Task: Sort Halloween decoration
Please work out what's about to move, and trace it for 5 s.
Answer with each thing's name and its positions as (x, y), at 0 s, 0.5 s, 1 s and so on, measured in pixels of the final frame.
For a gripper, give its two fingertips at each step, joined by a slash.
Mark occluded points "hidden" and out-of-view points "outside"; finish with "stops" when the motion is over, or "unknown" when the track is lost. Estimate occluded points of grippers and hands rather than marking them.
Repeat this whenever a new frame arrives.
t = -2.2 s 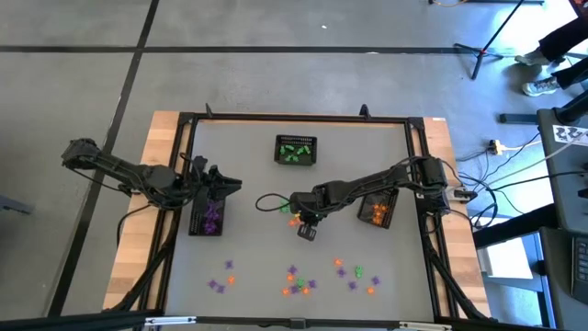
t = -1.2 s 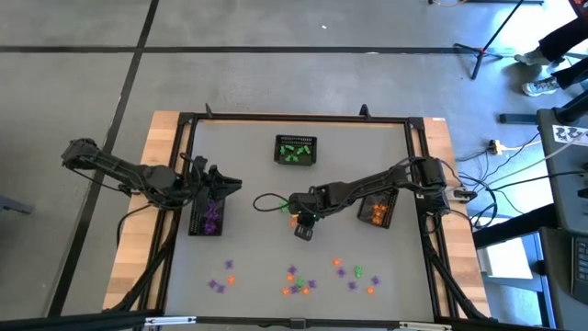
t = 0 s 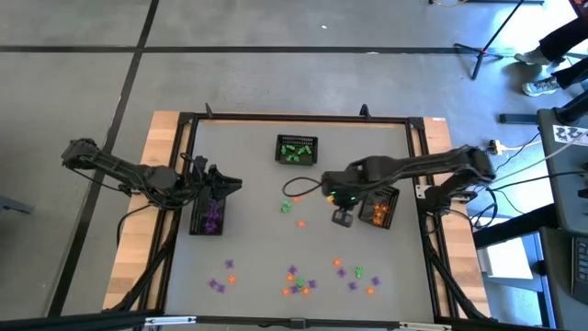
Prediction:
orange pumpkin decoration: (329, 200) (367, 199) (371, 205) stops
orange pumpkin decoration: (300, 223) (300, 223) (300, 223) (300, 223) (300, 223) (300, 223) (296, 225) (277, 229) stops
robot's right gripper: (338, 204)/(338, 204) (376, 203)/(376, 202) (363, 208)/(368, 199) (310, 208)/(314, 199) (303, 226)/(306, 216) (305, 230)/(306, 219) (304, 228)/(305, 226) (299, 228)/(299, 227) (295, 202)/(297, 195) (297, 207)/(298, 201) (296, 204)/(296, 204)

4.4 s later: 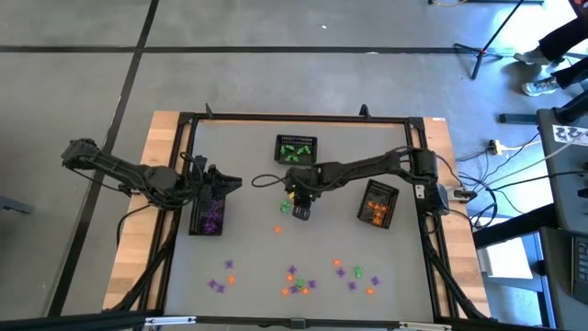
orange pumpkin decoration: hidden hidden hidden (312, 181) (352, 191) (374, 197) (371, 196) (367, 194) (363, 194) stops
robot's right gripper: (296, 206)/(298, 199) (296, 204)/(296, 204) (297, 204)/(297, 204) (315, 186)/(315, 186) (367, 194)/(367, 194) (380, 204)/(383, 198) (385, 200)/(389, 193) (375, 189)/(382, 184) (367, 187)/(373, 181) (325, 163)/(330, 157) (291, 186)/(296, 179)

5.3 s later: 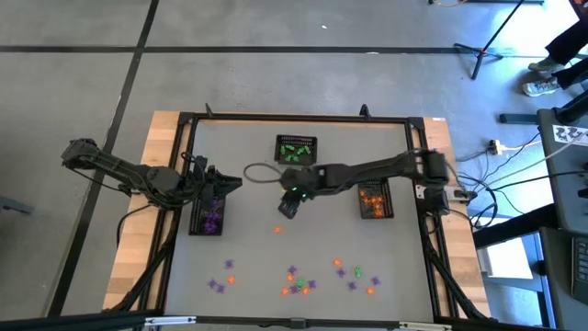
robot's right gripper: (282, 199)/(287, 192) (286, 208)/(290, 202) (289, 209)/(289, 208) (286, 179)/(287, 179) (284, 210)/(288, 203) (287, 211)/(290, 206) (284, 209)/(284, 208) (283, 170)/(283, 169) (288, 211)/(288, 203) (293, 221)/(292, 212) (292, 220)/(293, 214)

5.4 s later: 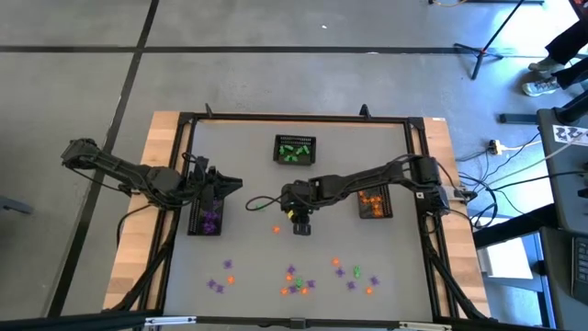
green skull decoration: hidden hidden (289, 207) (293, 174) (295, 153) stops
robot's left gripper: (243, 182)/(243, 185) (243, 182)/(242, 185) (243, 182)/(243, 186) (243, 182)/(243, 185) (243, 182)/(243, 185) (251, 198)/(252, 202) (258, 209)/(260, 214) (258, 210)/(259, 216) (258, 209)/(259, 215) (257, 207)/(259, 213) (264, 196)/(268, 201)
robot's right gripper: (291, 220)/(291, 210) (291, 219)/(292, 208) (294, 215)/(295, 214) (293, 174)/(294, 173) (299, 151)/(304, 146) (289, 150)/(294, 143) (302, 137)/(306, 130) (304, 151)/(308, 142) (316, 151)/(320, 142) (324, 152)/(327, 143) (334, 154)/(335, 143)

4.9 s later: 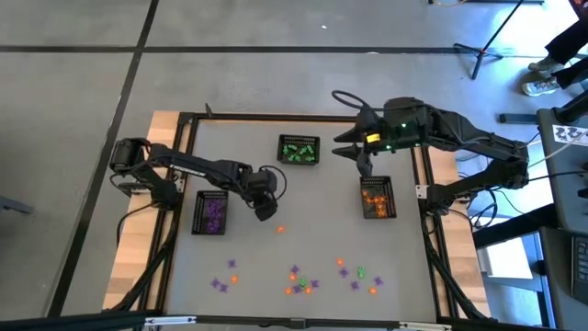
robot's left gripper: (264, 197)/(268, 202) (264, 192)/(268, 201) (262, 198)/(265, 209) (265, 198)/(267, 207) (277, 202)/(277, 202) (276, 196)/(279, 200) (275, 203)/(281, 209) (280, 206)/(280, 206) (289, 190)/(291, 195) (289, 180)/(291, 187) (290, 188)/(292, 195)

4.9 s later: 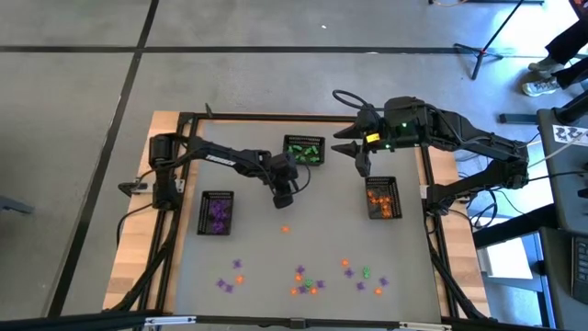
green skull decoration: hidden hidden (286, 193) hidden hidden (293, 149) stops
robot's left gripper: (290, 187)/(292, 194) (288, 194)/(288, 195) (283, 199)/(283, 199) (284, 168)/(284, 168) (287, 138)/(287, 139) (288, 138)/(292, 142) (288, 164)/(290, 170) (271, 209)/(272, 216) (239, 214)/(240, 221) (257, 210)/(258, 218) (267, 209)/(269, 215)

